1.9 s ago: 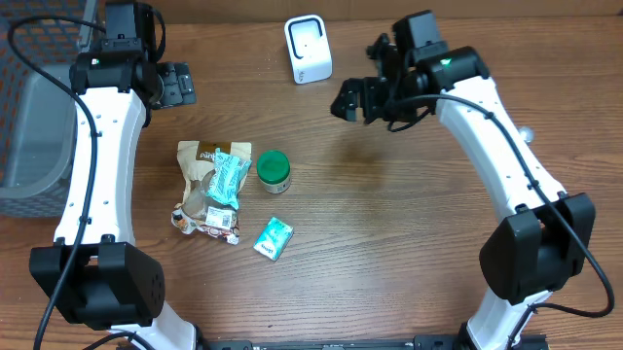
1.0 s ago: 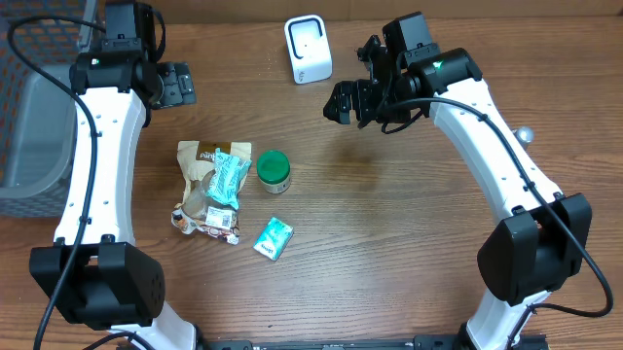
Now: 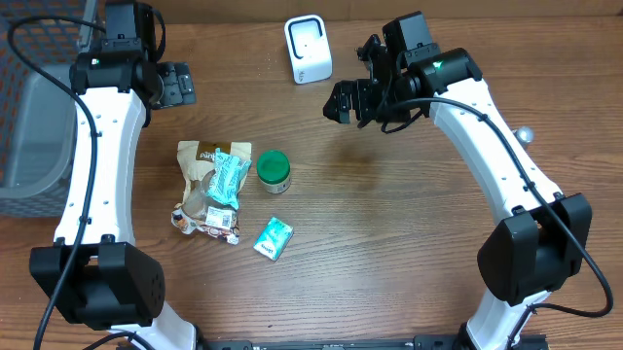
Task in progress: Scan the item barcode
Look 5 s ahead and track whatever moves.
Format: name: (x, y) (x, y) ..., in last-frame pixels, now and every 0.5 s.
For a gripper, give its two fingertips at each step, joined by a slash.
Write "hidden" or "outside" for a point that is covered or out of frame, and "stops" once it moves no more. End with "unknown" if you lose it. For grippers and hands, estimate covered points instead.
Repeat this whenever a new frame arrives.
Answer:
robot's right gripper: (329, 113)/(369, 114) (321, 130)/(363, 134) (271, 152)/(319, 152) (252, 169)/(298, 164) (260, 170)/(298, 167) (272, 174)/(302, 171) (267, 169)/(311, 165) (271, 175)/(310, 167) (289, 167)/(315, 163) (318, 158)/(345, 160) (323, 170)/(360, 173)

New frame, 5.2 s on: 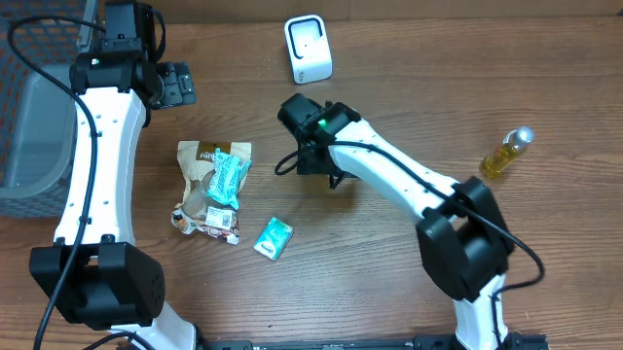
green-lidded jar: hidden (337, 158) (337, 158) (337, 158) (343, 169) (343, 188) (343, 192) (343, 192) (341, 195) (340, 199) (339, 228)
robot's right gripper: (317, 163)/(362, 166) (324, 141)/(370, 138) (318, 154)/(357, 148) (325, 157)/(353, 152) (332, 169)/(359, 167) (328, 189)/(361, 188) (328, 187)/(363, 186) (329, 197)/(363, 196) (333, 198)/(362, 198) (327, 202)/(355, 204) (325, 235)/(356, 241)

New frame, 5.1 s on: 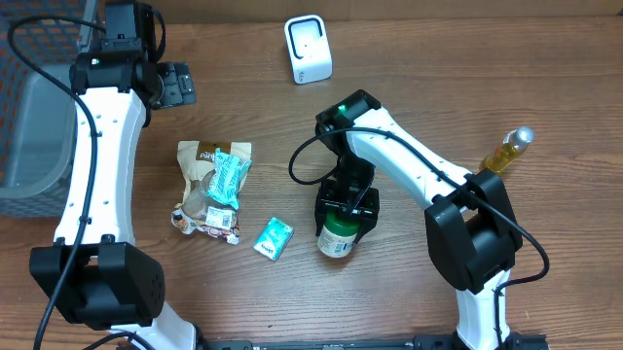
green-lidded jar: (339, 233) (327, 235) (318, 235) (318, 235) (318, 235) (318, 235) (320, 224) (329, 168) (326, 73) (308, 26) (307, 17)
robot's right gripper: (324, 236)/(354, 242) (312, 237)/(341, 246) (302, 236)/(331, 248) (302, 236)/(330, 248) (302, 236)/(330, 248) (301, 236)/(330, 247) (306, 223)/(334, 230) (313, 171)/(339, 174) (310, 75)/(336, 79) (297, 29)/(323, 31) (299, 18)/(323, 21)

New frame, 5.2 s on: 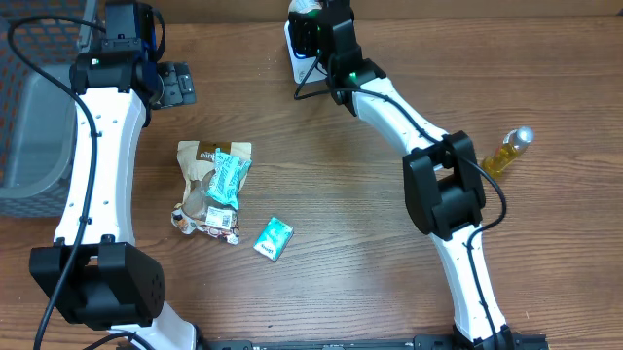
green-lidded jar: (307, 14) (303, 17) (317, 17) (377, 86) (406, 138) (415, 158) (417, 158) (416, 159) (431, 160) hidden hidden
robot's right gripper: (297, 17)/(321, 20) (295, 21)/(318, 23) (313, 21)/(336, 25) (363, 68)/(390, 73) (395, 148)/(421, 152) (393, 160)/(437, 167) (394, 124)/(439, 132) (368, 132)/(368, 132) (402, 159)/(403, 159) (426, 157)/(427, 157) (356, 169)/(361, 170)

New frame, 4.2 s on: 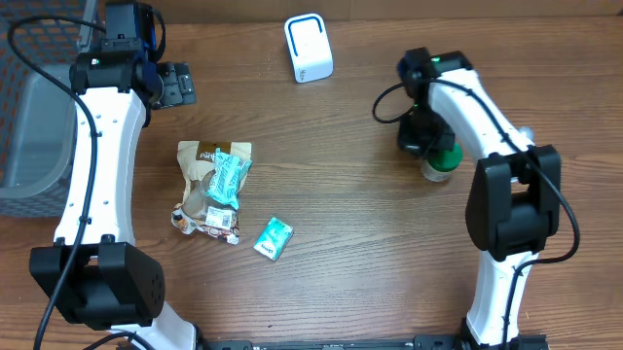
robot's right gripper: (422, 157)/(423, 157) (405, 160)/(407, 161) (328, 175)/(332, 176) (320, 176)/(320, 176) (331, 188)/(331, 188) (315, 201)/(315, 201) (303, 226)/(303, 226) (317, 219)/(317, 219) (307, 232)/(310, 232) (296, 232)/(312, 236) (284, 230)/(300, 237)

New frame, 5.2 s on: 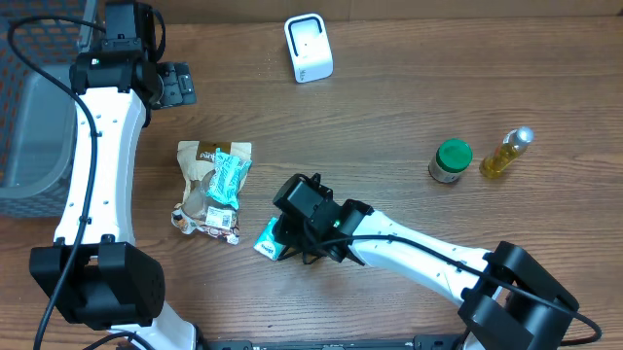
small teal tissue pack: (274, 238) (274, 238) (274, 238) (285, 231) (306, 213) (315, 204) stops
robot's right gripper: (278, 233)/(294, 239) (280, 240)/(293, 245) (284, 243)/(286, 244) (295, 239)/(295, 239) (320, 215)/(320, 215) (327, 208)/(328, 209) stops

